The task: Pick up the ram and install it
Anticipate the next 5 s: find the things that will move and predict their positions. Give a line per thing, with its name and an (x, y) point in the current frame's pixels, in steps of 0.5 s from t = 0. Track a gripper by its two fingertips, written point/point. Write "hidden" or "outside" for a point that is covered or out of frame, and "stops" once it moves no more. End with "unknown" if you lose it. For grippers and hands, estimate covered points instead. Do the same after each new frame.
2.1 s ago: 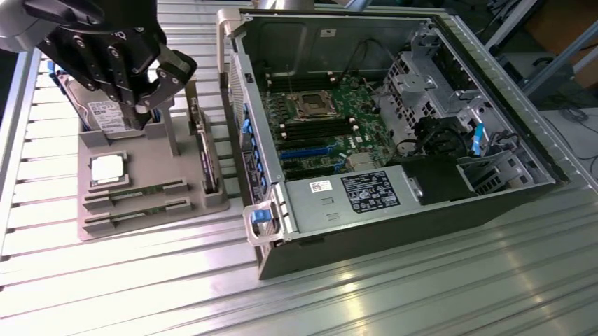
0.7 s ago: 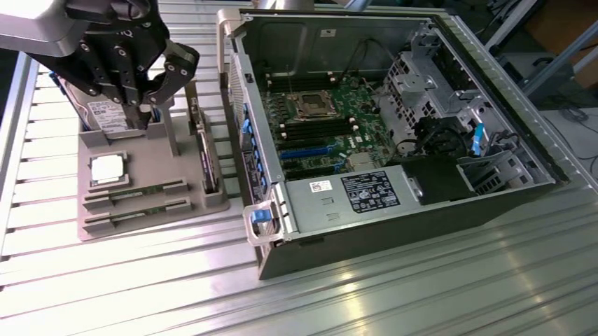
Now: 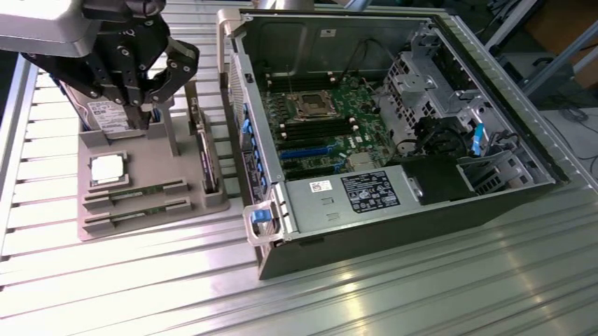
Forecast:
black robot gripper: (145, 126)/(136, 127) (145, 128)/(136, 127) (145, 132)/(136, 130) (146, 137)/(138, 134) (148, 142)/(140, 139) (150, 149)/(144, 146) (152, 157)/(148, 152) (155, 164)/(152, 158) (153, 172)/(151, 167) (148, 180)/(147, 174) (141, 188)/(140, 182)

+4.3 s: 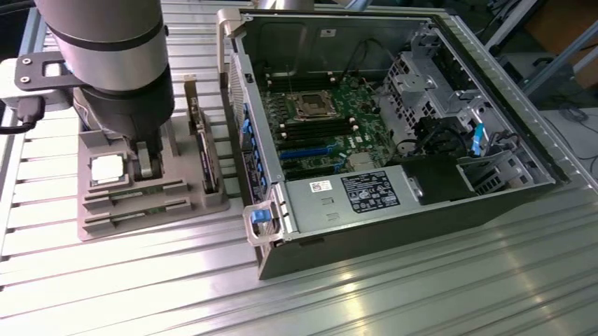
black robot gripper: (150, 176)/(149, 171) (143, 185)/(143, 179) (138, 193)/(137, 187) (137, 198)/(136, 192) (137, 201)/(137, 196) (138, 203)/(137, 198) (139, 207)/(138, 201) (140, 211)/(139, 205) (140, 214)/(139, 208) stops

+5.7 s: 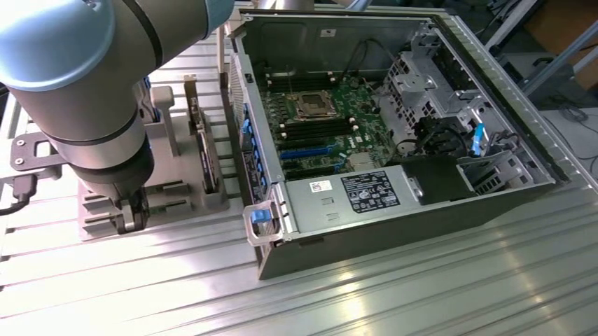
green RAM stick: (137, 214) (137, 214) (137, 214) (137, 214) (137, 213) (136, 212) (135, 210) (135, 208) (134, 206) (133, 203) (132, 201)
black robot gripper: (139, 217)/(138, 212) (139, 217)/(138, 212) (139, 216)/(138, 212) (138, 216)/(138, 212) (138, 215)/(137, 211) (137, 213)/(136, 210) (136, 212)/(135, 208) (136, 210)/(135, 206) (135, 208)/(134, 204) (134, 205)/(133, 201) (133, 203)/(132, 199)

